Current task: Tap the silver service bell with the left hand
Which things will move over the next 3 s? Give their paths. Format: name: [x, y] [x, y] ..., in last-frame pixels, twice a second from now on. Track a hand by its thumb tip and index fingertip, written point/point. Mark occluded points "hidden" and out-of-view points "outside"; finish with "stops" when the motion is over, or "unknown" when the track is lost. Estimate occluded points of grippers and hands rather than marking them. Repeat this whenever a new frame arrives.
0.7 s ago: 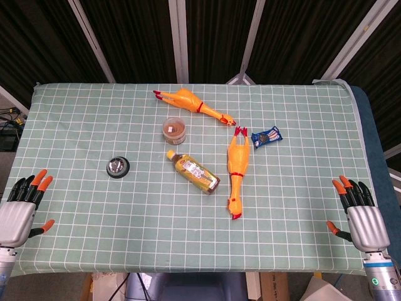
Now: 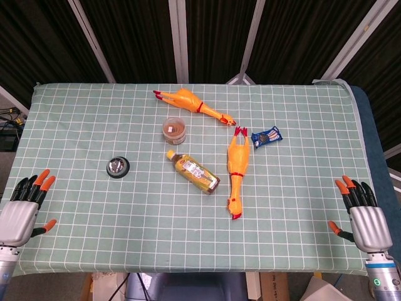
left robot hand: [54, 221]/[53, 177] [56, 211]/[58, 172] [83, 186]/[91, 157] [102, 184]/[112, 157] [107, 183]/[117, 159] [95, 191]/[101, 160] [73, 205]/[75, 162]

